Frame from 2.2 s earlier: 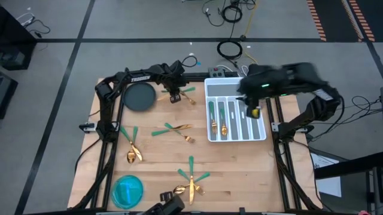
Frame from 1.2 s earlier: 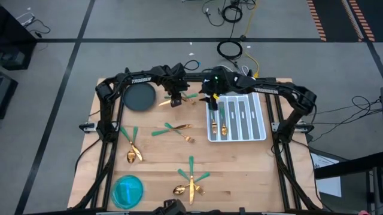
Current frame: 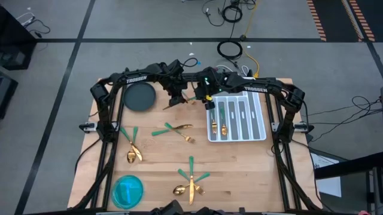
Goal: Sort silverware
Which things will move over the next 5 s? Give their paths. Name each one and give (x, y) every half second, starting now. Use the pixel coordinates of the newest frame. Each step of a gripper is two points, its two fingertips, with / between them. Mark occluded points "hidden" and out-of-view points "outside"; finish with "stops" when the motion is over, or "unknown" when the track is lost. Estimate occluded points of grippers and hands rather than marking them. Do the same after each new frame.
gold knife with green handle: (183, 102) (183, 101) (183, 100) (183, 99) (183, 99) (183, 99) (185, 98) (194, 94) (216, 93) (231, 95) (230, 96)
gold spoon with green handle: (178, 100) (178, 99) hidden hidden (171, 85) (168, 94) stops
robot's left gripper: (184, 102)/(184, 103) (185, 102)/(185, 102) (184, 97)/(184, 98) (180, 88)/(180, 89) (175, 83)/(175, 84) (171, 84)/(172, 87) (174, 84)/(175, 87) (178, 85)/(179, 88) (185, 76)/(186, 79) (208, 86)/(208, 90) (210, 92)/(209, 96)
robot's right gripper: (196, 98)/(194, 91) (194, 95)/(194, 94) (197, 94)/(197, 94) (196, 94)/(196, 94) (196, 93)/(196, 93) (197, 93)/(197, 93) (198, 92)/(198, 92) (208, 88)/(208, 88) (231, 88)/(231, 88) (245, 91)/(245, 91) (241, 94)/(241, 94)

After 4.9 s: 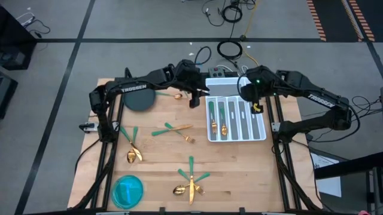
gold knife with green handle: (230, 96) (227, 96) (223, 96) (221, 96) (219, 95) (219, 95) (220, 91) (227, 71) (234, 49) (237, 56) (237, 56)
robot's left gripper: (209, 91)/(209, 95) (208, 93)/(208, 97) (207, 91)/(207, 95) (207, 95)/(207, 99) (207, 97)/(207, 102) (207, 96)/(207, 96) (208, 94)/(208, 94) (220, 78)/(220, 78) (229, 69)/(229, 69) (232, 75)/(232, 75) (231, 73)/(231, 73)
robot's right gripper: (241, 94)/(241, 94) (237, 93)/(237, 93) (235, 95)/(235, 95) (232, 94)/(232, 94) (230, 93)/(230, 93) (230, 92)/(230, 92) (231, 91)/(231, 84) (240, 82)/(244, 74) (237, 70)/(241, 63) (229, 70)/(231, 62) (227, 71)/(228, 65)

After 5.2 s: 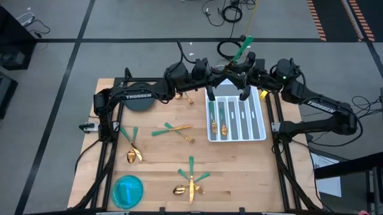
gold knife with green handle: (237, 56) (238, 59) (240, 61) (248, 66) (251, 77) (244, 82) (240, 81) (239, 91) (238, 100) (238, 105) (238, 109)
robot's left gripper: (232, 73)/(232, 73) (232, 74)/(232, 74) (230, 80)/(231, 84) (222, 88)/(222, 92) (199, 85)/(199, 90) (187, 90)/(186, 95) (179, 93)/(178, 99) (174, 92)/(174, 96) (176, 95)/(176, 99) stops
robot's right gripper: (224, 72)/(225, 66) (227, 67)/(227, 67) (232, 64)/(232, 64) (240, 69)/(240, 69) (250, 84)/(250, 84) (239, 89)/(239, 89) (237, 87)/(237, 87) (235, 96)/(235, 96) (235, 104)/(235, 104) (234, 109)/(234, 109) (234, 110)/(234, 110)

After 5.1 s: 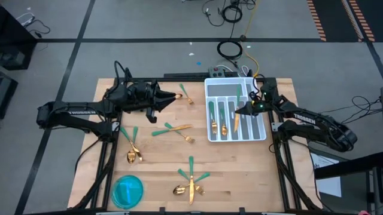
gold knife with green handle: (238, 109) (239, 110) (238, 112) (236, 115) (235, 117) (235, 118) stops
robot's left gripper: (176, 95)/(176, 99) (176, 95)/(176, 99) (176, 95)/(176, 99) (177, 95)/(176, 99) (177, 95)/(177, 99) (177, 95)/(177, 99) (177, 95)/(177, 99) (177, 95)/(177, 99) (174, 80)/(175, 83) (175, 79)/(177, 82) (176, 86)/(178, 89)
robot's right gripper: (234, 111)/(234, 111) (235, 112)/(235, 112) (236, 113)/(236, 113) (233, 116)/(233, 116) (233, 119)/(233, 119) (233, 120)/(233, 120) (233, 120)/(233, 120) (229, 115)/(231, 114) (231, 82)/(234, 80) (236, 82)/(239, 78) (236, 82)/(240, 78)

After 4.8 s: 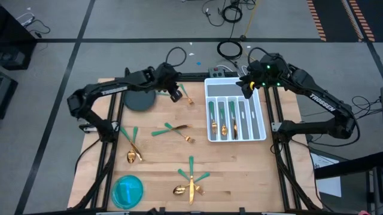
robot's left gripper: (177, 84)/(179, 87) (176, 92)/(178, 94) (180, 94)/(182, 96) (181, 95)/(183, 98) (180, 99)/(183, 101) (181, 96)/(184, 98) (179, 96)/(182, 98) (180, 95)/(182, 98) (181, 97)/(181, 97) (185, 98)/(185, 98) (194, 98)/(194, 98)

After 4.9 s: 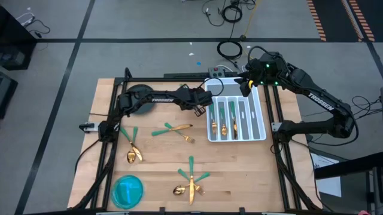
gold spoon with green handle: hidden hidden hidden (228, 95) (227, 105) (226, 115) (223, 119) stops
robot's left gripper: (193, 98)/(193, 98) (206, 92)/(206, 92) (231, 86)/(231, 86) (229, 104)/(229, 104) (228, 117)/(228, 117) (227, 129)/(227, 129) (225, 130)/(225, 130) (226, 129)/(225, 130) (225, 129)/(224, 130) (222, 129)/(222, 130) (222, 131)/(219, 134)
robot's right gripper: (234, 79)/(237, 75) (248, 72)/(251, 68) (262, 75)/(266, 71) (266, 80)/(270, 75) (266, 80)/(270, 75) (266, 82)/(270, 77) (267, 83)/(270, 79) (267, 84)/(270, 79) (267, 84)/(270, 79) (267, 85)/(270, 80) (266, 87)/(271, 80)

